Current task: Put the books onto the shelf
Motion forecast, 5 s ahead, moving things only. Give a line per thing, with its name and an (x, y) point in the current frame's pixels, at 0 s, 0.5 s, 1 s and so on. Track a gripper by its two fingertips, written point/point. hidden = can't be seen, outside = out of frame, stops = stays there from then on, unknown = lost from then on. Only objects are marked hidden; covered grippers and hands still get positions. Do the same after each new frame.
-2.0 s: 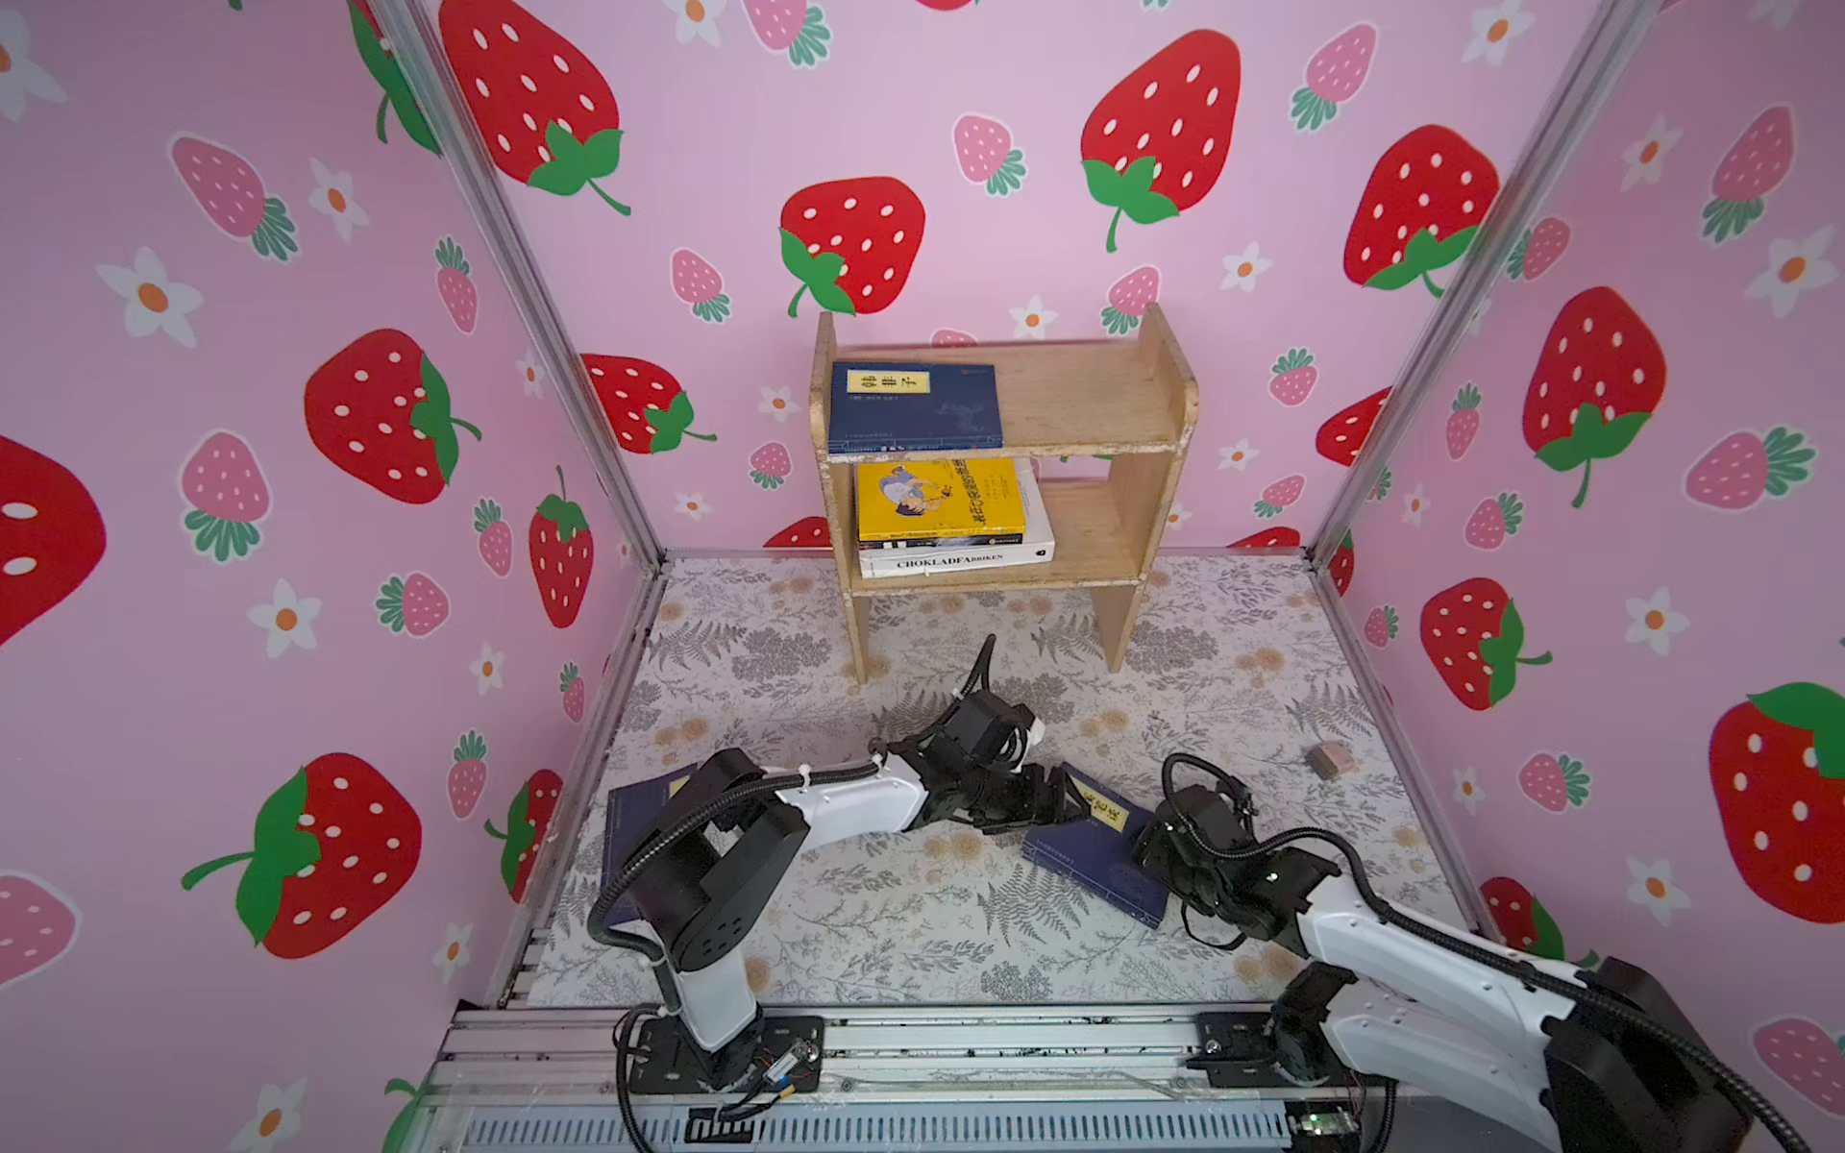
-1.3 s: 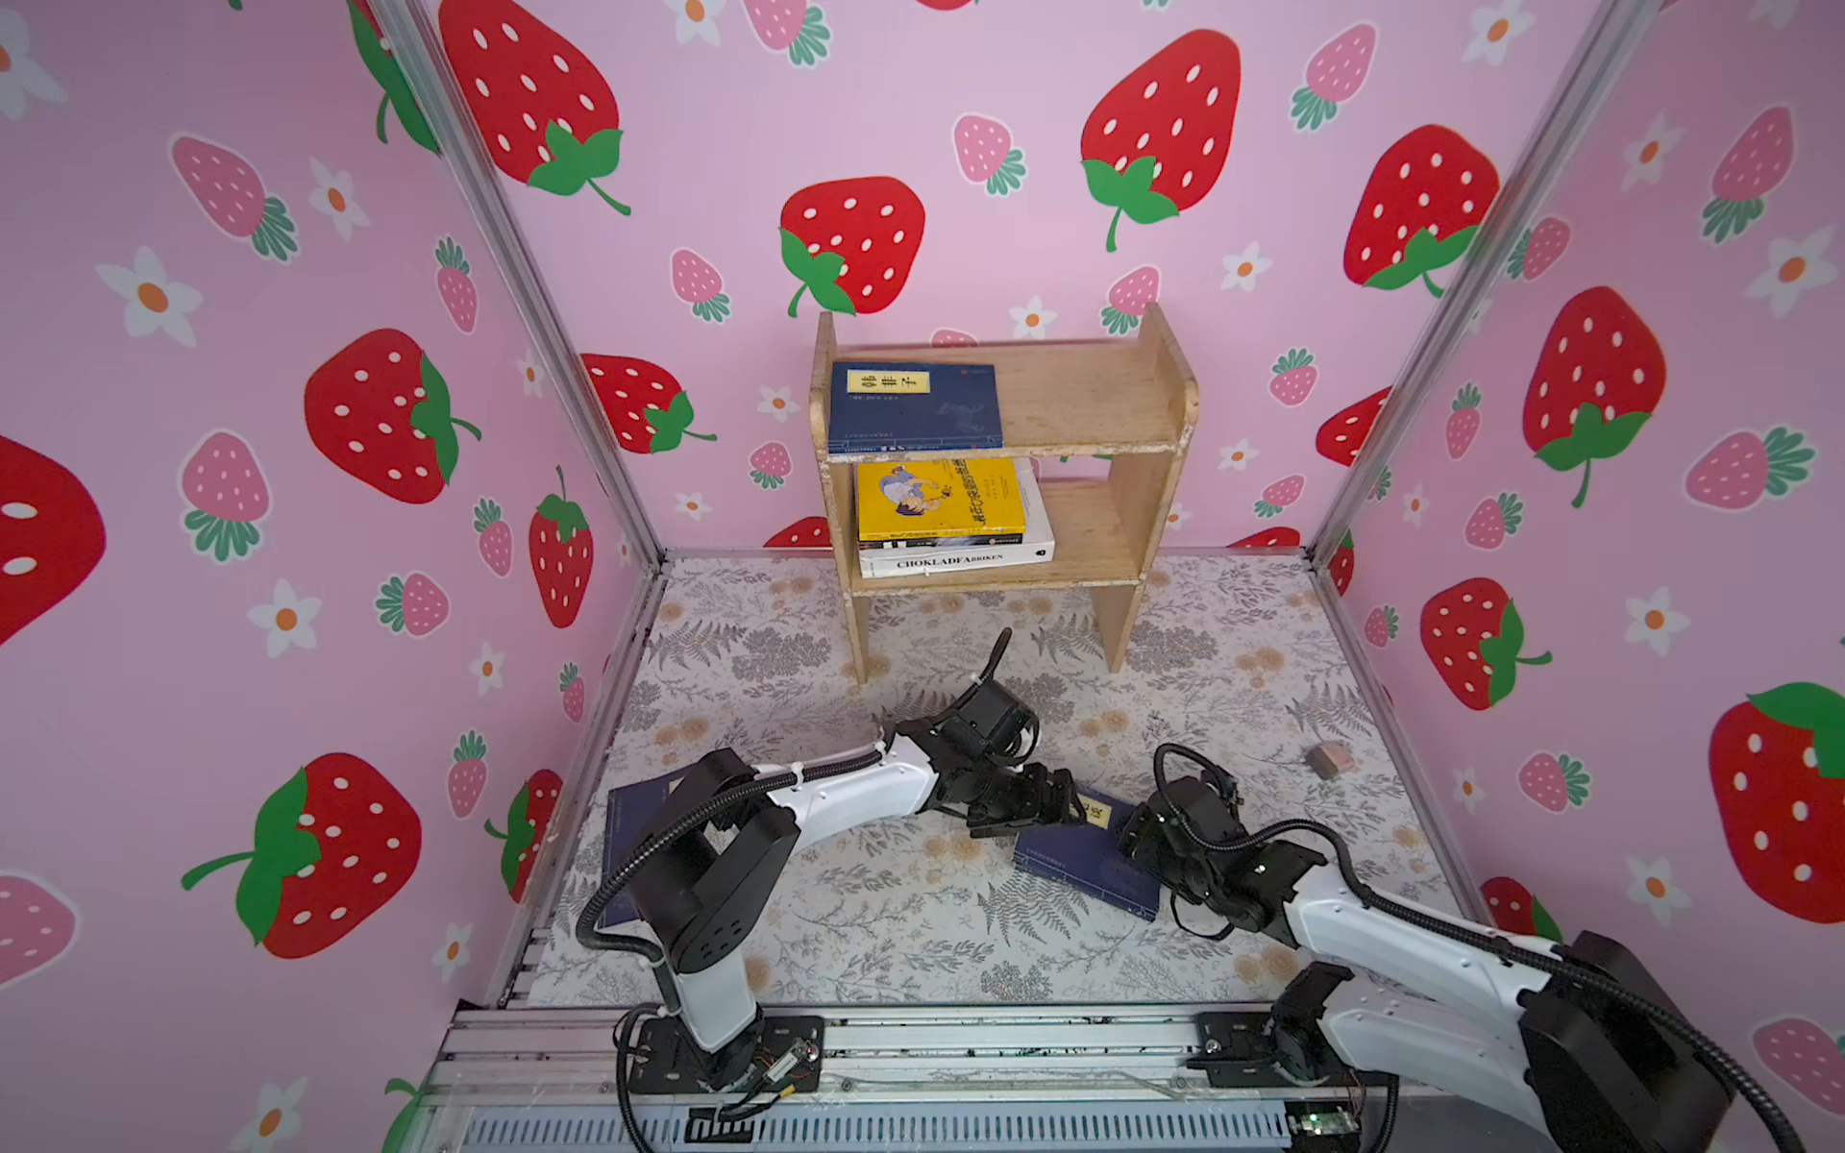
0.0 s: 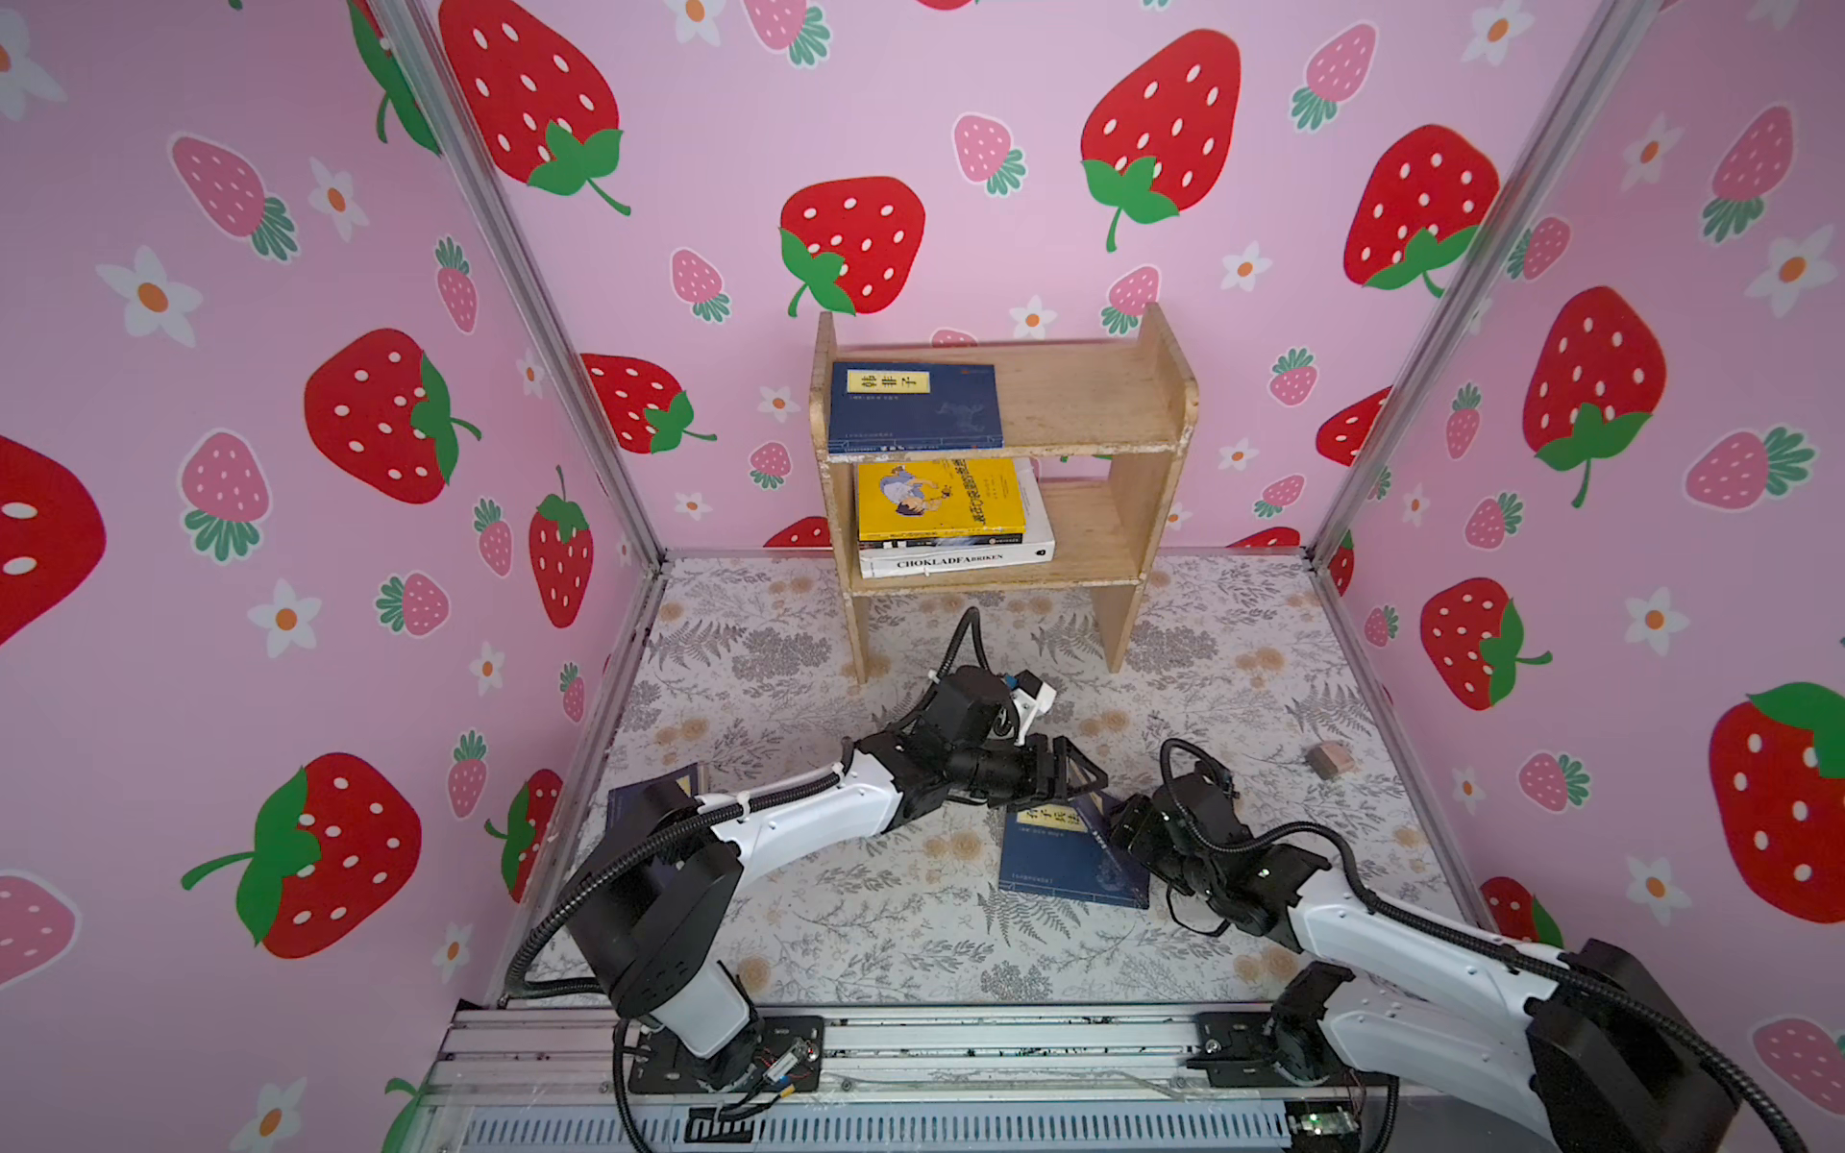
dark navy book with yellow label: (1104, 833) (1088, 814) (1083, 796) (1063, 700) (981, 478) (913, 350) (911, 362) (909, 375) (908, 391) (910, 408) (913, 412)
robot's left gripper: (1072, 791)/(1106, 782) (1058, 822)/(1084, 811) (1063, 817)/(1067, 815) (1043, 740)/(1047, 739) (923, 436)/(927, 435) (888, 389)/(890, 385) (891, 384)/(892, 380) (892, 402)/(893, 398) (881, 420)/(896, 392) (820, 418)/(844, 371) (790, 500)/(845, 486)
robot's right gripper: (1102, 806)/(1137, 838) (1105, 805)/(1139, 838) (1107, 802)/(1141, 836) (1131, 651)/(1175, 685) (1109, 454)/(1171, 463) (1038, 369)/(1107, 374) (991, 365)/(1043, 370) stops

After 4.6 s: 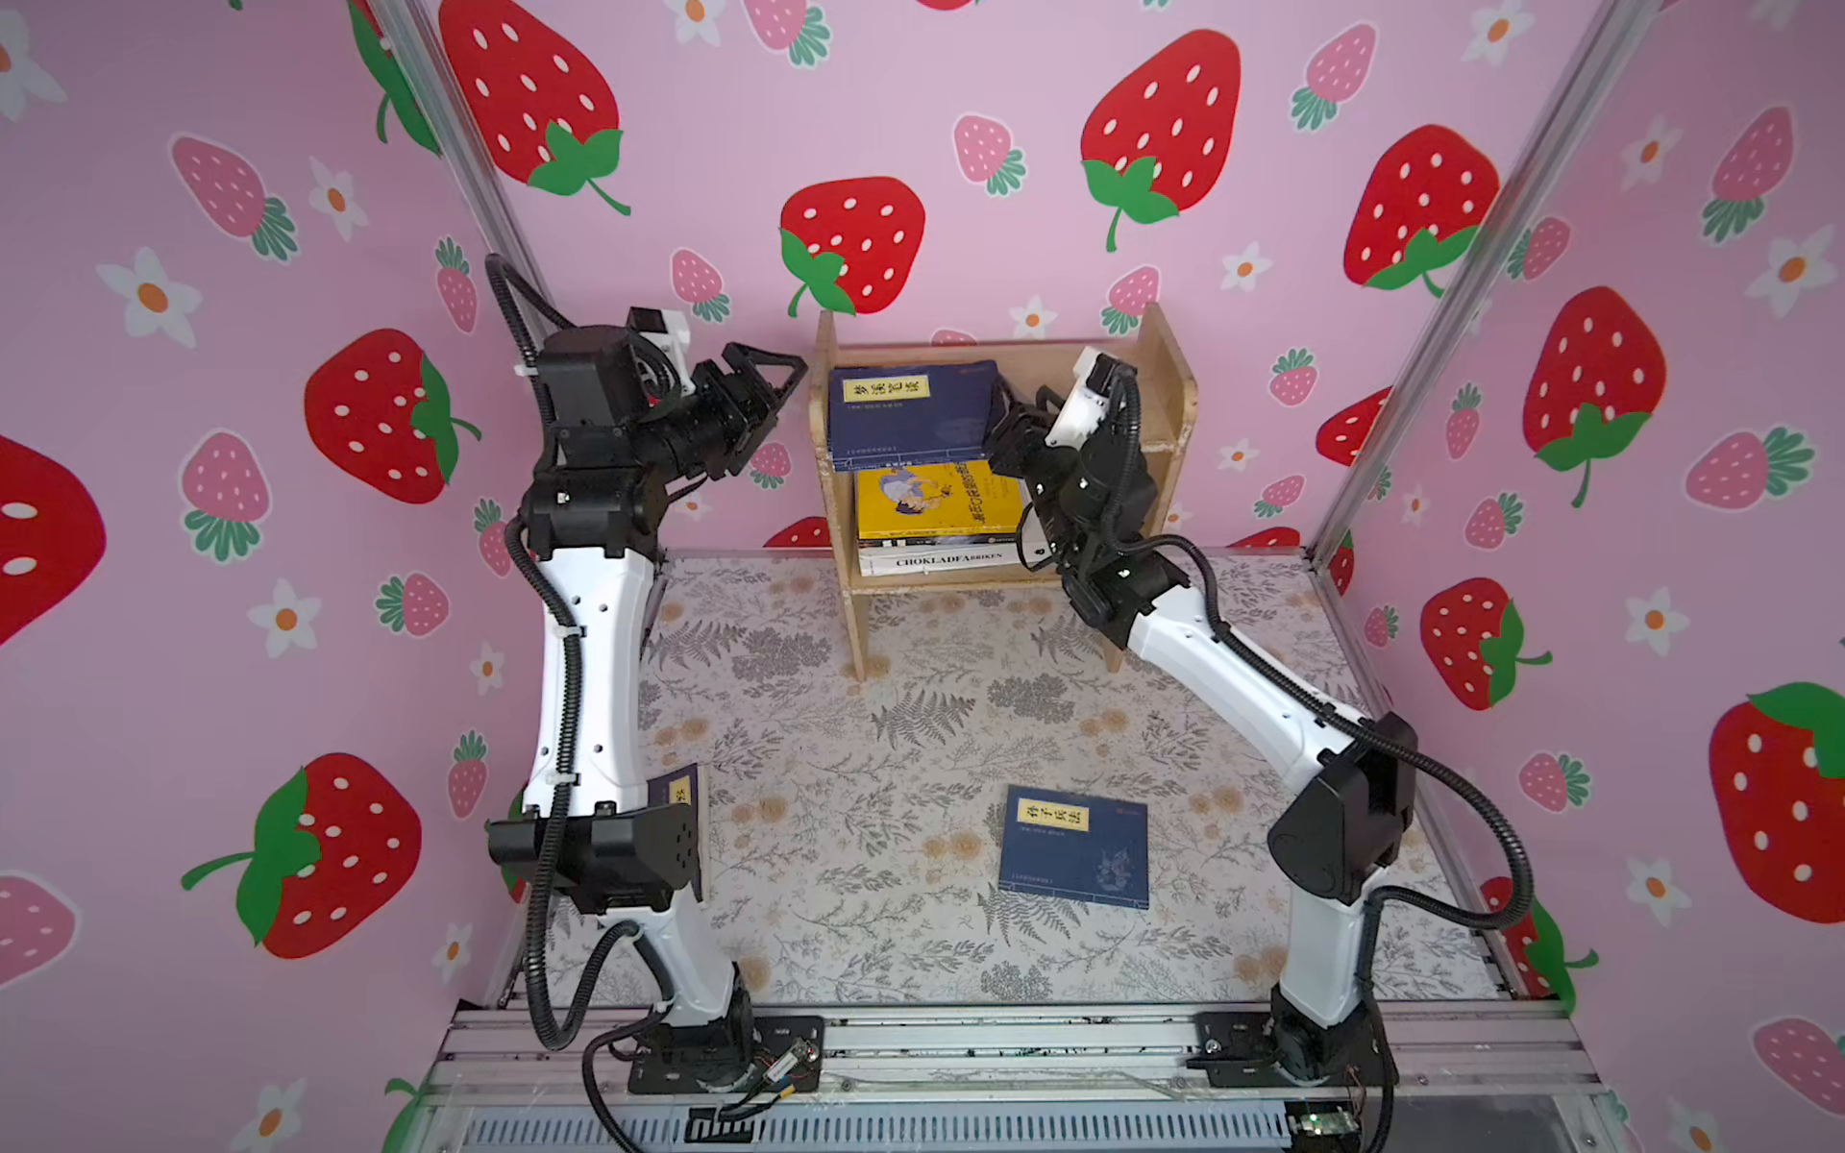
robot's left gripper: (779, 412)/(807, 366) (796, 512)/(856, 509) (793, 484)/(856, 491) (797, 463)/(857, 470) (801, 458)/(856, 465) (798, 452)/(851, 459) (805, 467)/(860, 475) (814, 460)/(859, 466) (815, 445)/(854, 451) stops
robot's right gripper: (1006, 371)/(1042, 385) (987, 366)/(1039, 377) (1011, 394)/(1092, 370) (991, 449)/(1055, 419) (979, 453)/(1031, 428) (971, 448)/(1016, 425) (972, 458)/(1016, 436) (967, 446)/(1003, 429) stops

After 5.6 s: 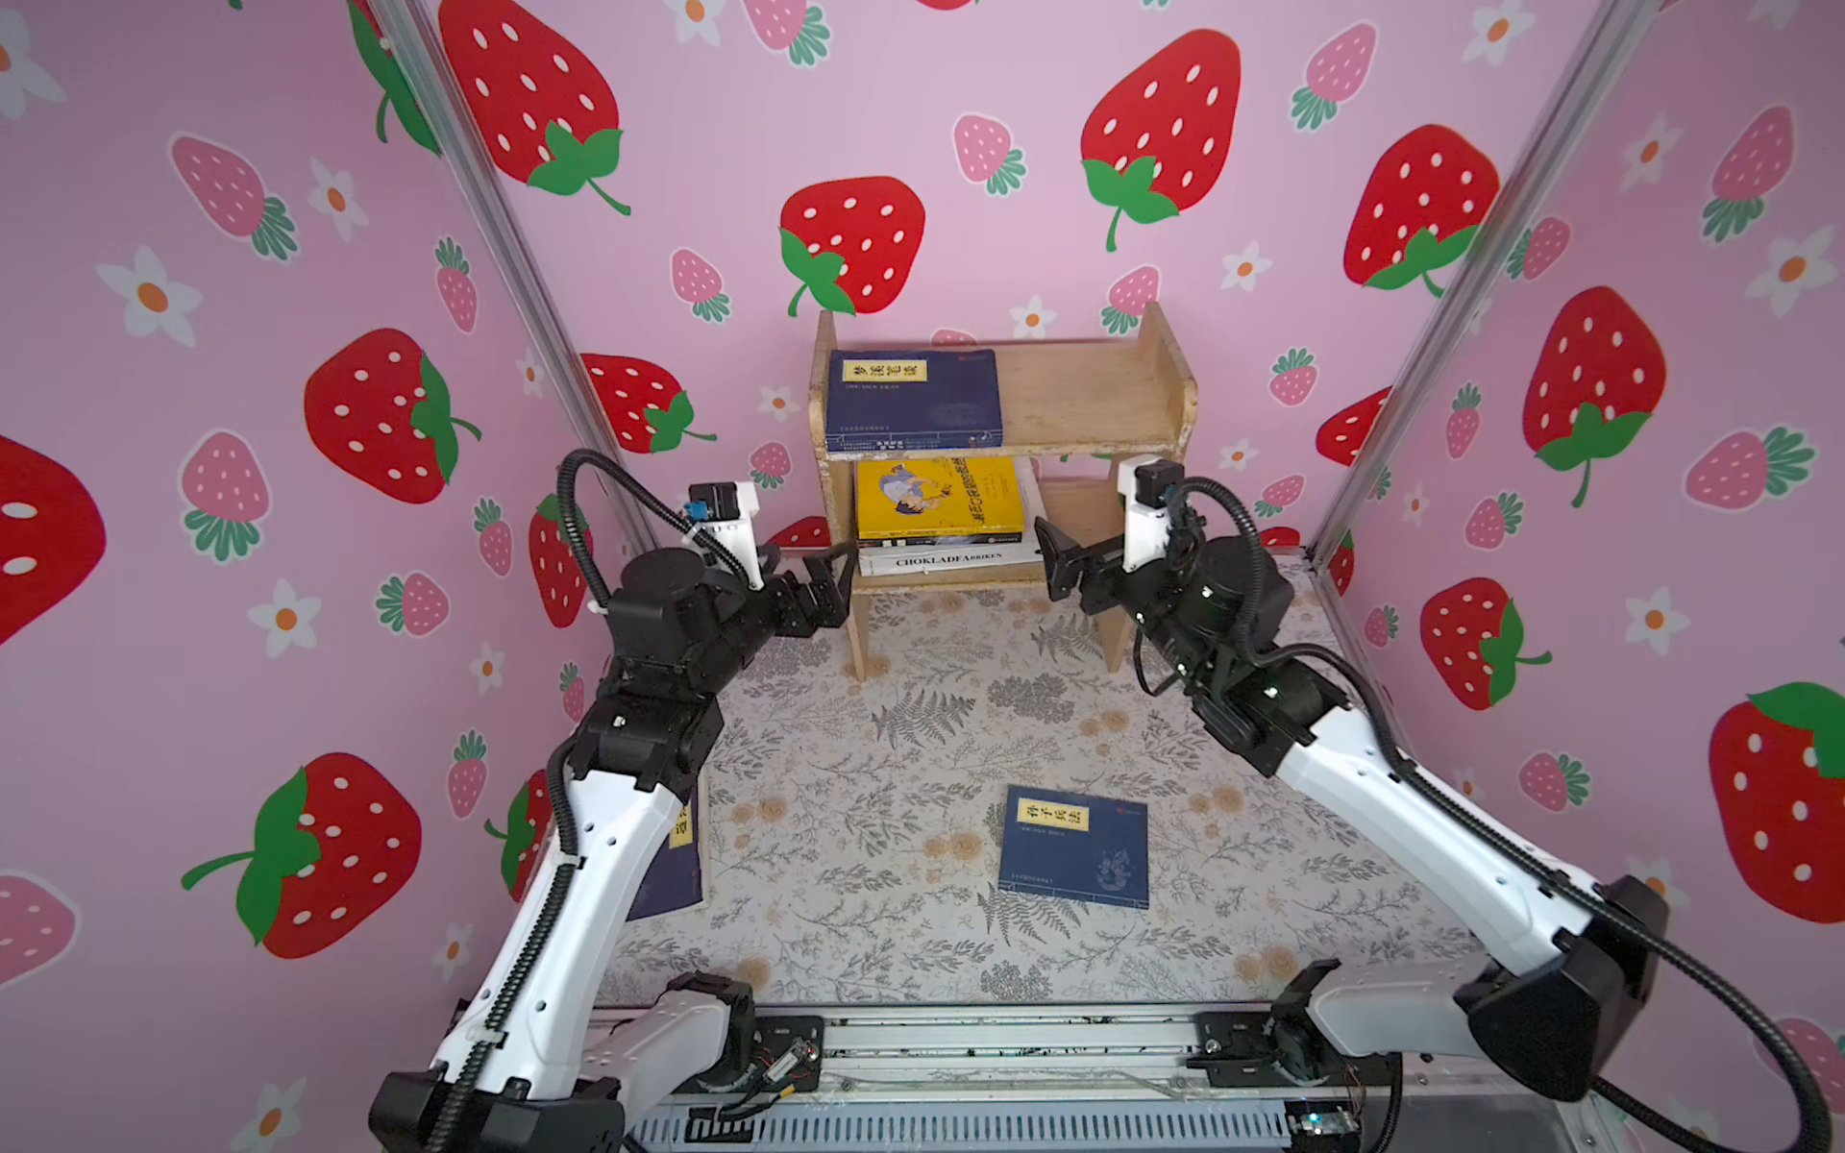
blue book with yellow label: (1075, 847) (1075, 847) (1074, 847) (1068, 840) (1062, 814) (1070, 788) (1074, 752) (1059, 699) (1037, 647) (982, 490) (927, 397)
robot's left gripper: (782, 548)/(854, 547) (892, 738)/(949, 724) (966, 841)/(1022, 828) (996, 837)/(1047, 822) (1005, 824)/(1053, 809) (1002, 824)/(1051, 808) (984, 777)/(1024, 763) (1006, 716)/(1027, 712) (1002, 686)/(1004, 686) (936, 529)/(939, 529) (881, 397)/(883, 394)
robot's right gripper: (1041, 516)/(1118, 494) (1108, 721)/(1173, 734) (1111, 819)/(1155, 834) (1101, 837)/(1126, 847) (1100, 797)/(1113, 805) (1112, 802)/(1116, 805) (1129, 732)/(1133, 735) (1120, 701)/(1121, 703) (1121, 676)/(1126, 680) (1141, 535)/(1171, 540) (1120, 432)/(1172, 434)

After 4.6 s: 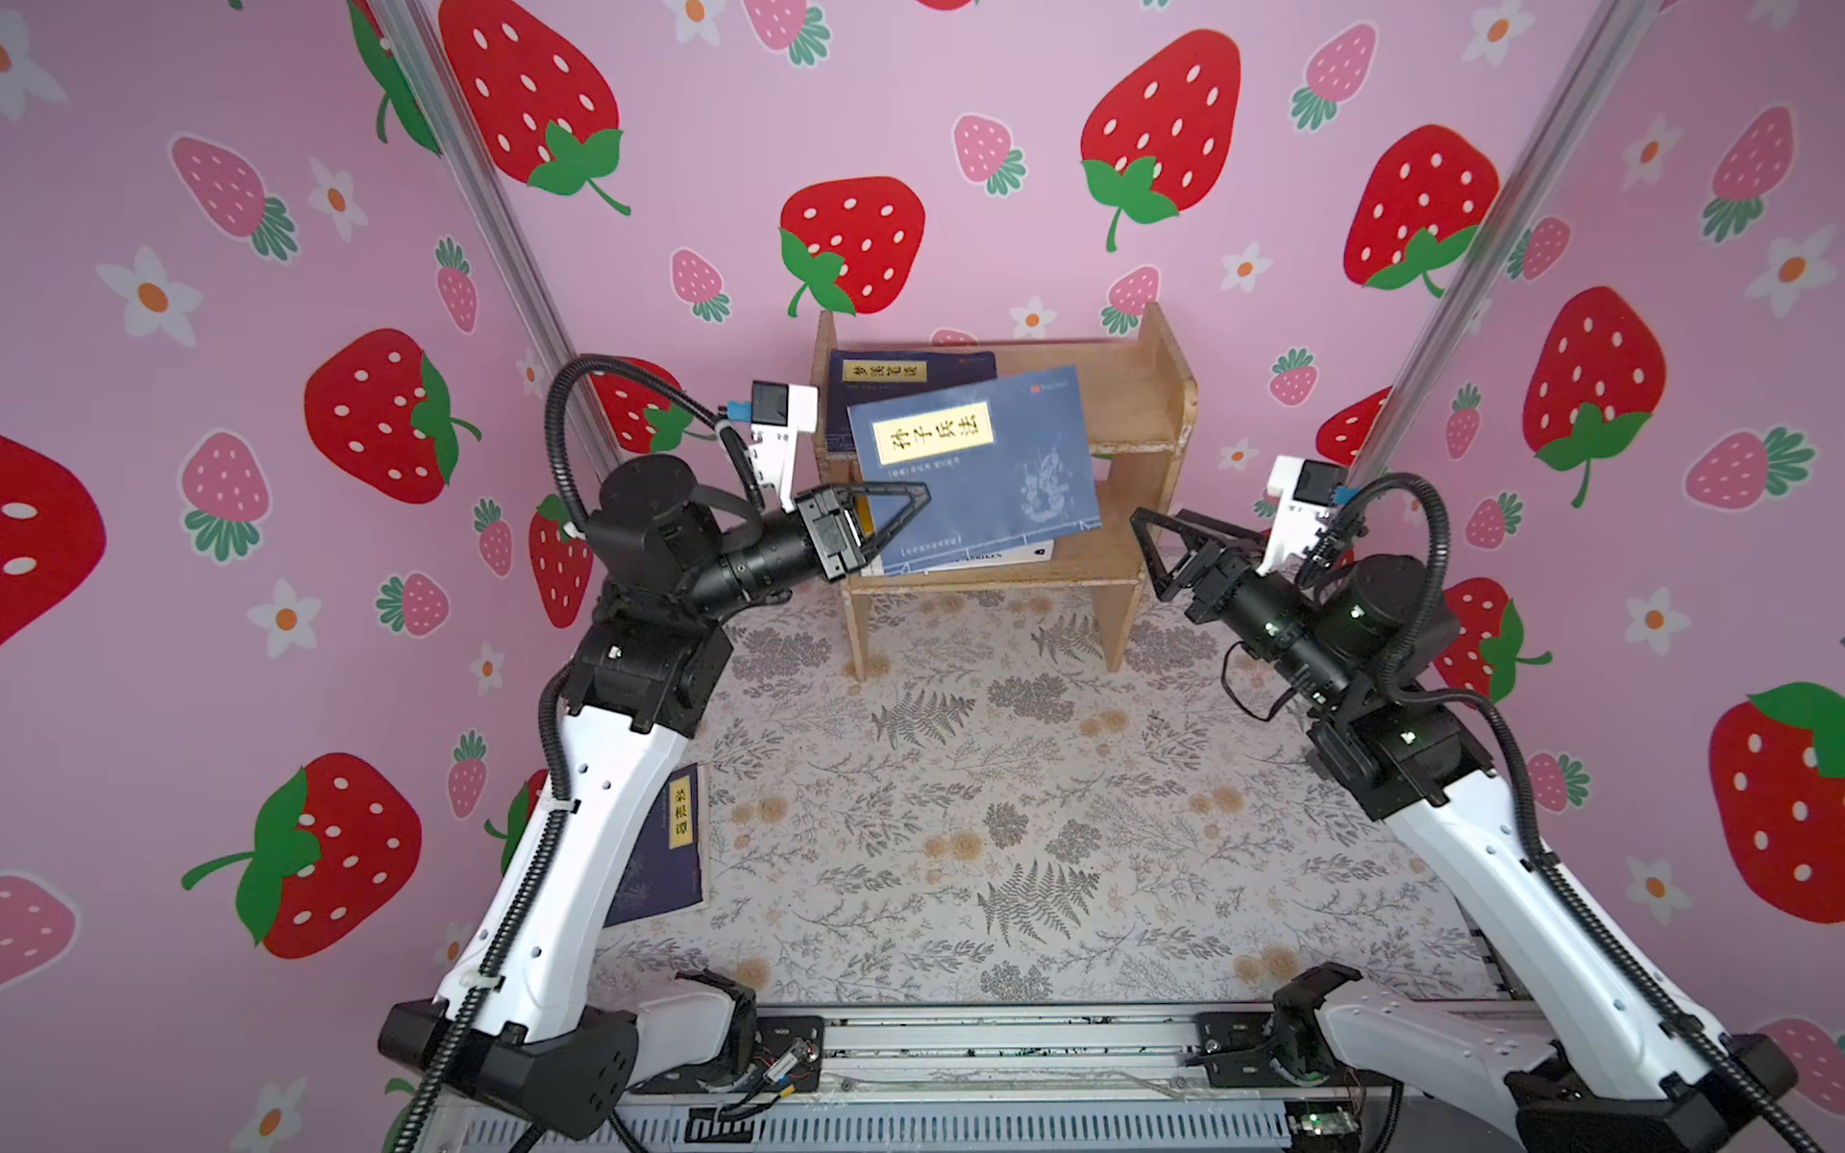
blue book with yellow label: (974, 470) (920, 386) (899, 380) (899, 386) (893, 390) (884, 393) (879, 395) (879, 395) (887, 387) (903, 372) (906, 375)
robot's left gripper: (923, 492)/(925, 492) (879, 402)/(881, 399) (861, 396)/(862, 392) (859, 402)/(861, 398) (855, 408)/(866, 386) (753, 403)/(771, 365) (791, 484)/(828, 467) (811, 471)/(838, 457) (840, 446)/(845, 442) (846, 418)/(849, 415) (837, 412)/(839, 408)
robot's right gripper: (1144, 514)/(1178, 518) (1109, 419)/(1161, 421) (1022, 378)/(1073, 383) (993, 368)/(1040, 372) (962, 381)/(1020, 385) (976, 383)/(1036, 389) (976, 384)/(1036, 389) (976, 384)/(1036, 390) (974, 385)/(1034, 390) (983, 395)/(1050, 399) (1067, 362)/(1136, 374)

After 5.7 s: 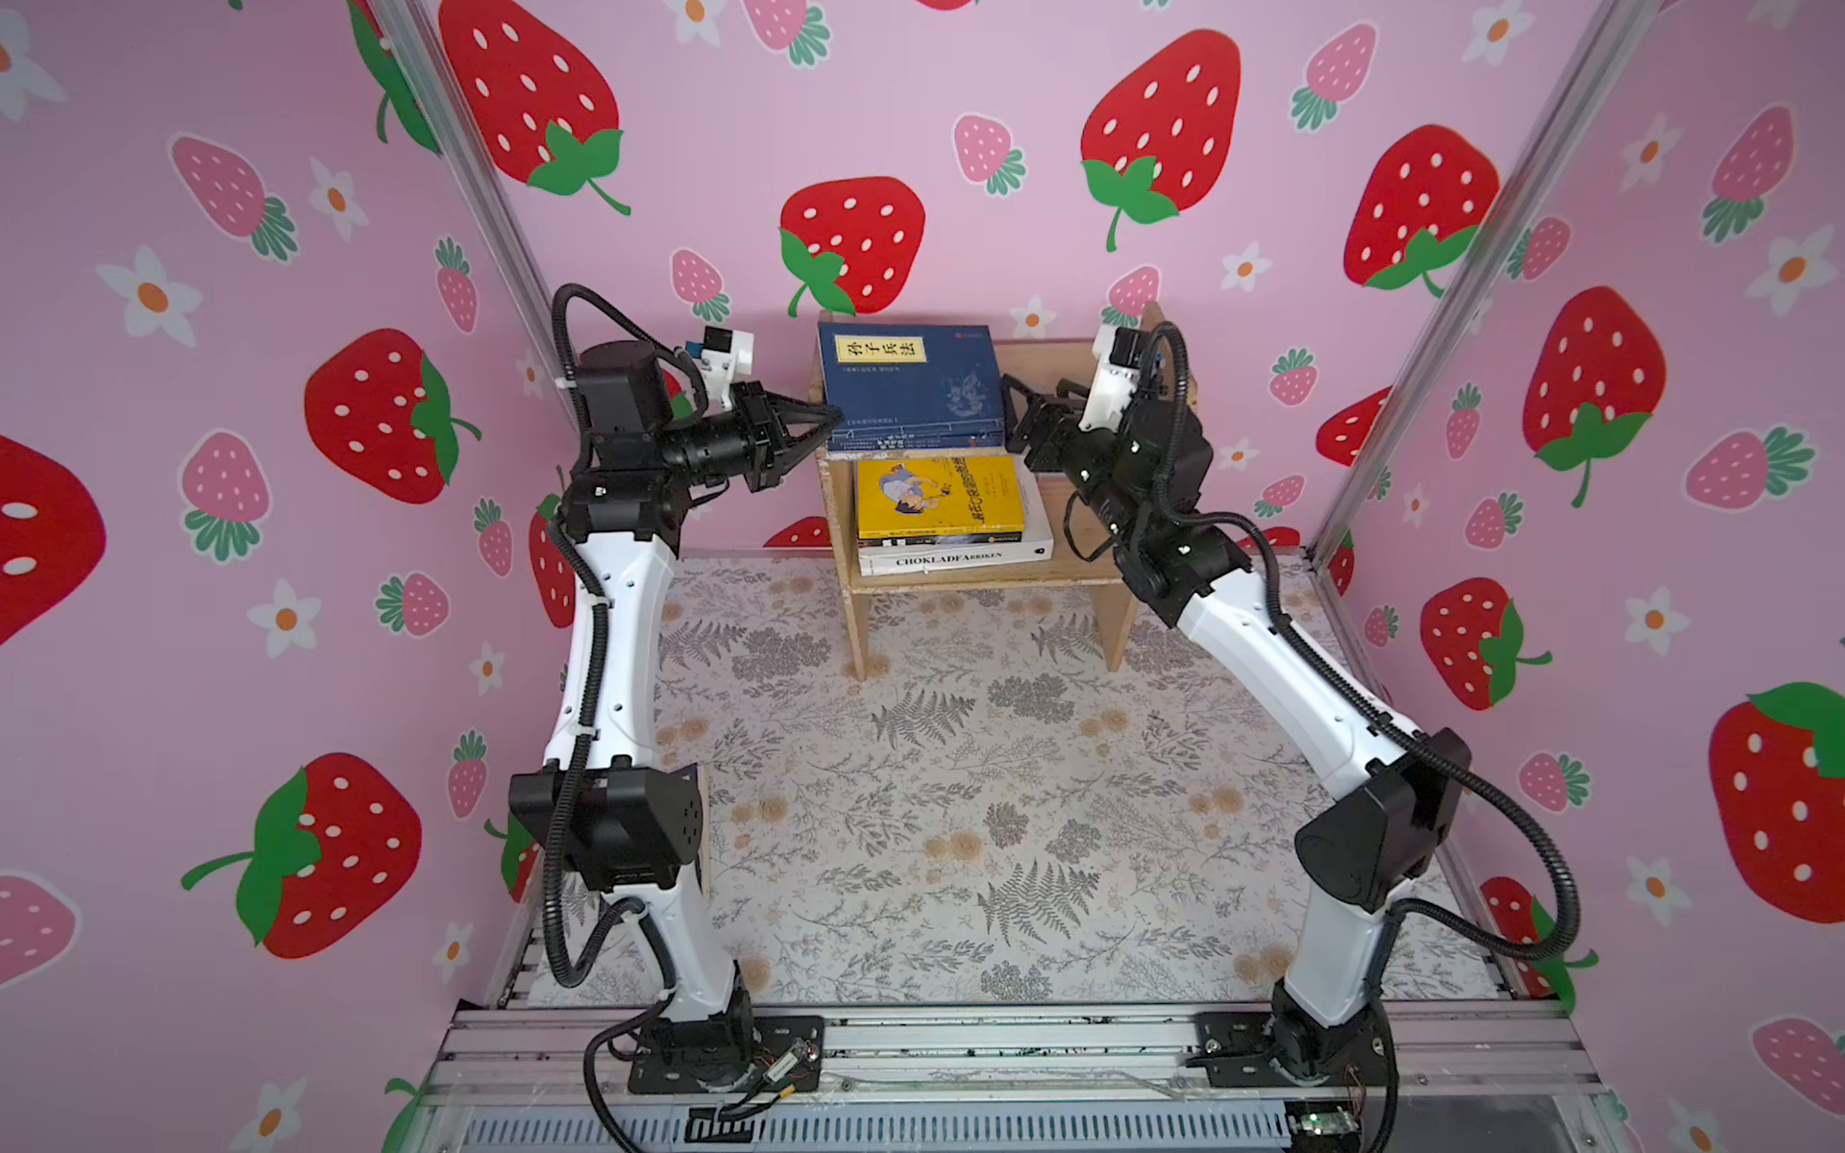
robot's left gripper: (839, 419)/(840, 415) (834, 418)/(838, 404) (781, 408)/(790, 380) (768, 480)/(819, 473) (770, 471)/(825, 470) (781, 462)/(835, 461) (778, 446)/(829, 444) (786, 448)/(835, 448) (791, 447)/(833, 447) (791, 447)/(832, 447) (730, 502)/(794, 494)
robot's right gripper: (1009, 372)/(1057, 380) (992, 379)/(1031, 386) (987, 384)/(1025, 390) (972, 390)/(1020, 392) (971, 397)/(1008, 400) (960, 402)/(997, 404) (959, 394)/(997, 396) (957, 397)/(995, 400) (956, 397)/(995, 400) (954, 392)/(995, 396) (964, 396)/(1030, 400)

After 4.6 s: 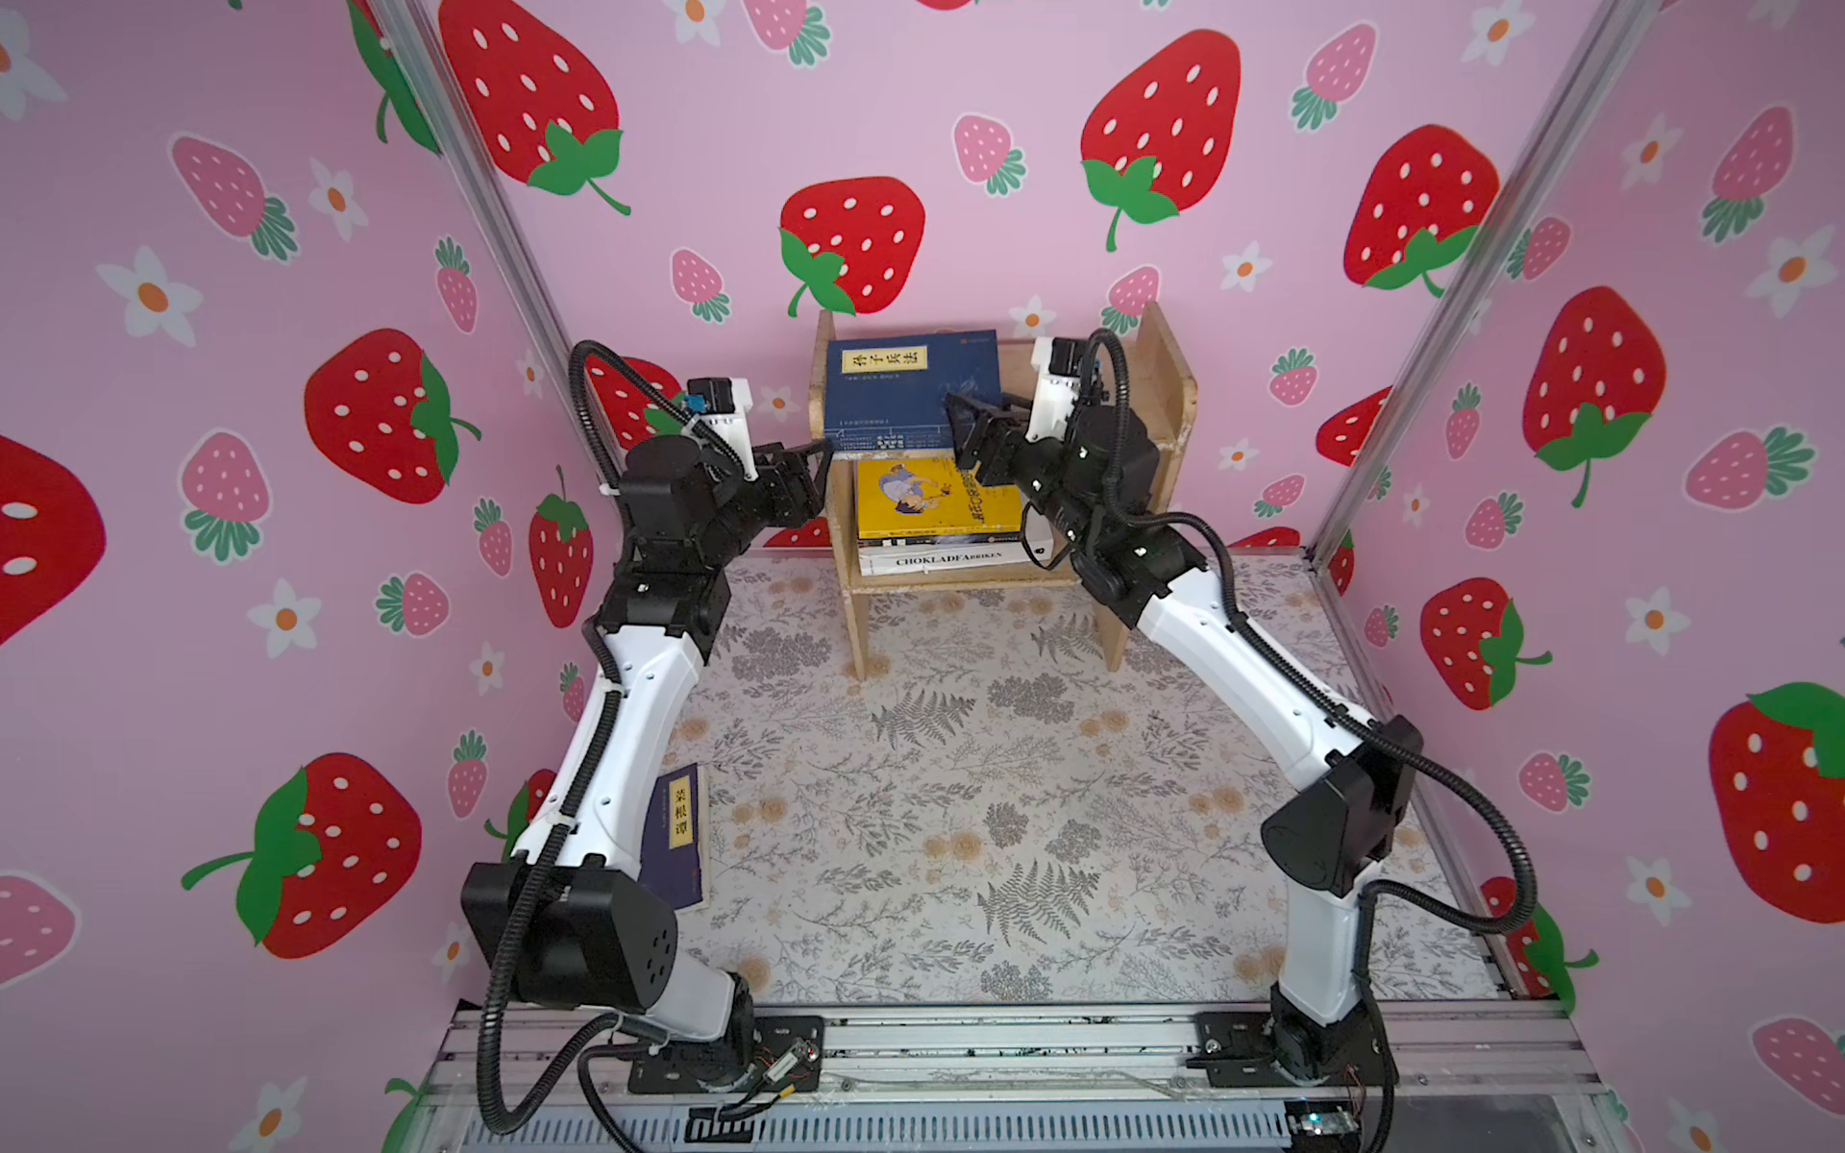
dark navy book with yellow label: (654, 845) (654, 845) (654, 845) (654, 845) (654, 845) (704, 828) (767, 807) (848, 764) (865, 758) (875, 754) (869, 744)
robot's left gripper: (785, 447)/(830, 446) (710, 520)/(777, 507) (590, 772)/(636, 706) (600, 848)/(628, 775) (601, 887)/(617, 812) (613, 856)/(624, 788) (719, 830)/(741, 767) (797, 779)/(830, 733) (815, 767)/(845, 728) (829, 761)/(856, 726) (846, 728)/(860, 703)
robot's right gripper: (949, 392)/(995, 396) (978, 388)/(1047, 393) (1009, 480)/(1079, 473) (999, 645)/(1059, 634) (991, 646)/(1048, 639) (978, 666)/(1033, 661) (958, 720)/(1010, 721) (890, 730)/(928, 725) (882, 732)/(901, 729) (894, 725)/(905, 724) (878, 723)/(887, 721)

